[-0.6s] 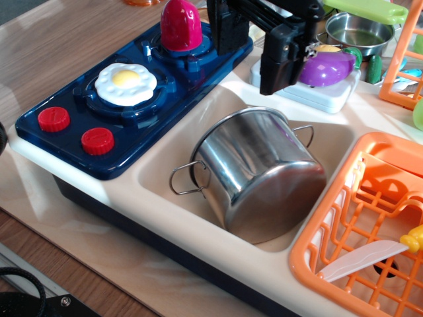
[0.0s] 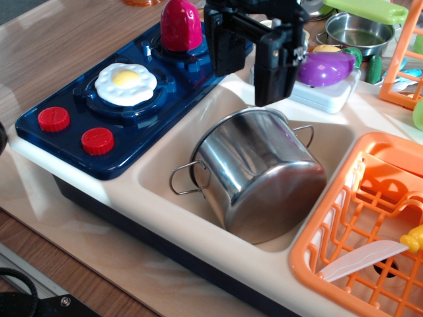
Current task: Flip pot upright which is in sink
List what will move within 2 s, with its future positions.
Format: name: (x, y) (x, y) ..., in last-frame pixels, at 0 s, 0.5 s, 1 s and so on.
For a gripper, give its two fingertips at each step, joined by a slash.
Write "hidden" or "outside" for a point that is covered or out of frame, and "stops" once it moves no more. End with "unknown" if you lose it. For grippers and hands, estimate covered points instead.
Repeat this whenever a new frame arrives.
steel pot: (254, 173) (254, 173) (252, 173) (247, 171) (243, 165)
black robot gripper: (229, 71)/(272, 102) (239, 95)/(284, 111) (249, 128)/(298, 146) (264, 144)/(299, 162) (278, 155)/(293, 170)

